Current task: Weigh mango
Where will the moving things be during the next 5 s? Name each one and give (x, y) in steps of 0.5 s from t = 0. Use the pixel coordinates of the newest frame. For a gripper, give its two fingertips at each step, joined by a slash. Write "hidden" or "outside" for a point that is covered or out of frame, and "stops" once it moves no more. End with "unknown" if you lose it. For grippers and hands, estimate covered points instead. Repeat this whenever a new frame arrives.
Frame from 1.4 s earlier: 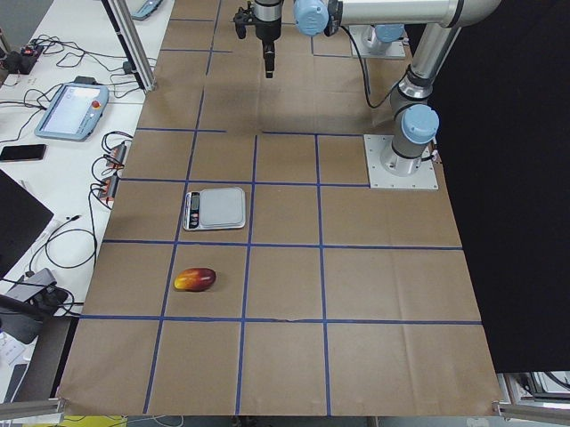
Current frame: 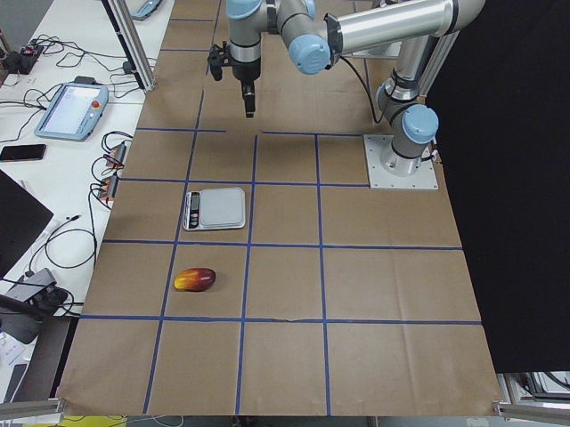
red-yellow mango: (195, 279) (195, 279) (195, 279) (195, 279) (195, 279) (195, 278) (194, 275) (197, 258) (208, 218) (214, 196) (213, 201)
black robot gripper: (249, 117)/(250, 107) (213, 187)/(214, 175) (176, 256)/(179, 243) (173, 279)/(176, 263) (179, 289)/(182, 271) (183, 295)/(186, 276) (182, 290)/(185, 272) (186, 272)/(189, 255) (199, 230)/(201, 214) (206, 207)/(208, 191) (203, 210)/(205, 194)

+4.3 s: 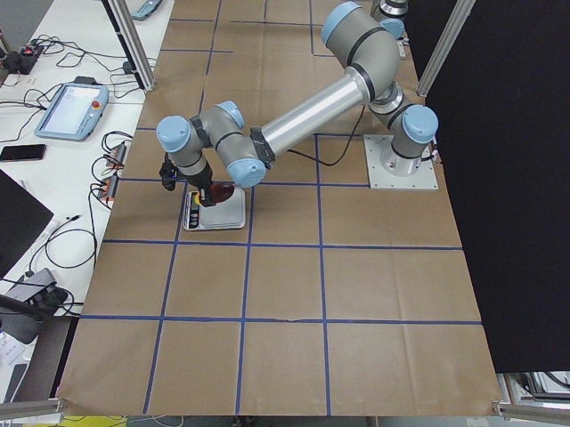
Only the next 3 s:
red-yellow mango: (215, 194) (213, 199) (212, 203) (211, 208) stops
black robot gripper: (207, 206)/(208, 189) (204, 209)/(206, 193) (202, 212)/(204, 196) (202, 204)/(204, 189) (216, 173)/(217, 160) (243, 124)/(245, 113) (265, 84)/(268, 75)

